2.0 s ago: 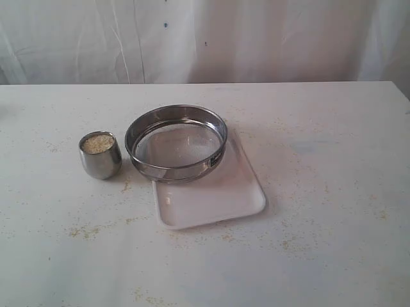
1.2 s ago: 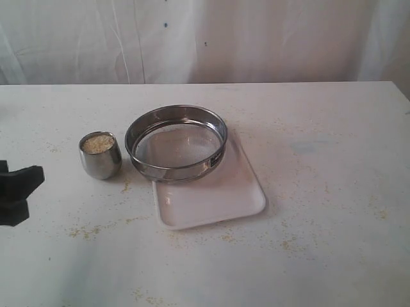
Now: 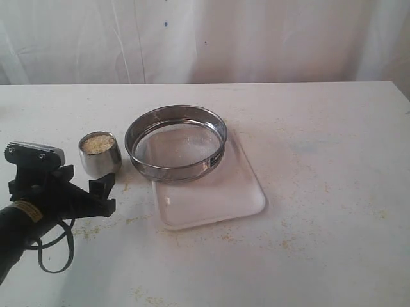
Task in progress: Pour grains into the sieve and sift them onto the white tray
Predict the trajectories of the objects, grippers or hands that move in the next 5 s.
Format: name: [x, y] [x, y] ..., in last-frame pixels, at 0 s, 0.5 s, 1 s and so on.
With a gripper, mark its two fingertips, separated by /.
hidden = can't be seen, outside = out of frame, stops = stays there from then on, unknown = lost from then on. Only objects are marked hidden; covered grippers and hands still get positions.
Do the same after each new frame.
small steel cup: [101, 155] [102, 154] [102, 154] [101, 154] [100, 154] [99, 154] [99, 153] [98, 153] [96, 153] [93, 153] [92, 153]
yellow grains: [99, 146] [101, 145] [101, 145] [99, 145] [98, 145] [97, 145] [97, 144] [96, 144] [94, 144] [90, 145] [89, 144]
robot's left gripper: [75, 170]/[116, 174] [85, 164]/[129, 165] [83, 165]/[129, 165] [79, 148]/[125, 147] [78, 142]/[124, 141] [79, 152]/[124, 151] [81, 146]/[126, 145] [81, 137]/[126, 134] [77, 138]/[121, 135] [74, 148]/[119, 145] [74, 154]/[118, 150]

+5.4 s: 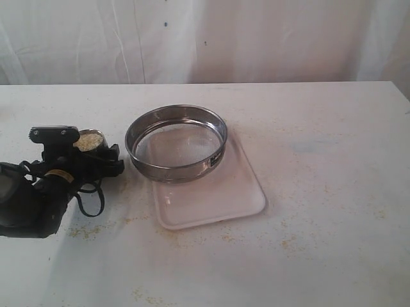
small steel cup: [91, 153] [86, 151] [88, 153] [89, 149] [89, 135] [93, 111] [135, 107] [161, 113] [177, 117] [185, 114] [192, 111]
yellow grains: [88, 144] [83, 142] [85, 145] [86, 140] [87, 127] [93, 104] [141, 101] [170, 117] [193, 142] [198, 157] [198, 157]
robot's left gripper: [76, 149]/[119, 144] [75, 147]/[113, 144] [79, 150]/[116, 148] [81, 144]/[118, 145] [78, 128]/[118, 132] [85, 104]/[126, 113] [126, 93]/[161, 115] [155, 99]/[174, 133] [179, 102]/[182, 141] [185, 102]/[180, 141] [200, 102]/[181, 136]

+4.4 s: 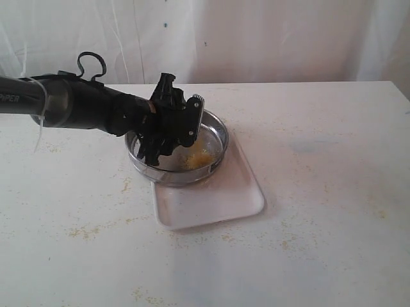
small steel cup: [183, 115] [191, 112] [198, 108] [199, 103] [186, 97] [188, 97] [187, 91] [180, 80] [86, 103] [27, 142] [12, 178]
robot's left gripper: [184, 101]/[181, 141] [198, 102]/[181, 137] [213, 94]/[191, 126] [214, 84]/[194, 117] [198, 69]/[181, 102] [202, 69]/[183, 99] [206, 84]/[185, 111] [200, 60]/[182, 93] [64, 36]/[109, 70] outside/[47, 153] outside/[38, 173]

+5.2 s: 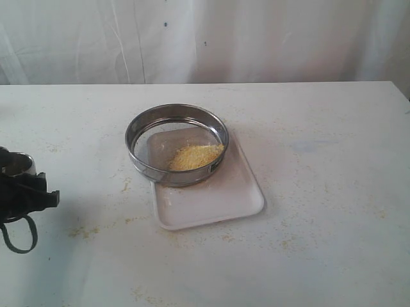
small steel cup: [18, 178] [29, 184] [28, 186] [25, 188] stops
robot's left gripper: outside/[45, 172] [9, 179]/[56, 177] [10, 181]/[56, 177] [6, 184]/[63, 179] outside/[57, 176] outside/[35, 203] [2, 198]/[5, 197] [83, 208]/[85, 210] [84, 172]/[86, 173] outside outside

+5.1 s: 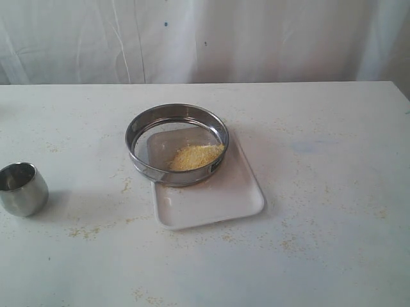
round steel sieve: [177, 145] [177, 145] [177, 145] [177, 145] [177, 145] [177, 145] [177, 145] [177, 145] [176, 146] [174, 150] [176, 161]
yellow grains: [197, 158] [197, 158] [197, 158] [197, 158] [197, 158] [197, 158] [197, 158] [197, 158] [196, 158] [194, 162] [197, 170]
robot's right gripper: outside outside outside outside outside outside [240, 106]/[270, 95] [206, 116]/[228, 109] [203, 136]/[223, 129] [208, 143]/[215, 140] [210, 143]/[213, 141]

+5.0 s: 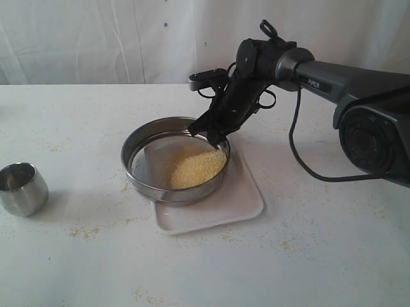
round steel sieve: [176, 161] [184, 166] [179, 156] [182, 160] [177, 154] [181, 156] [186, 158] [187, 154] [189, 151] [193, 146] [193, 144]
yellow grains: [197, 170] [204, 173] [196, 166] [198, 171] [194, 171] [195, 174] [198, 176] [199, 177] [200, 178] stops
robot's right gripper: [210, 143]/[213, 141] [217, 143]/[219, 142] [215, 139]/[217, 138] [218, 140]/[220, 139] [215, 132]/[217, 132] [218, 132]/[220, 132] [221, 132]/[223, 131] [218, 133]/[220, 132] [229, 133]/[231, 132] [225, 126]/[227, 125] [230, 125]/[232, 124]

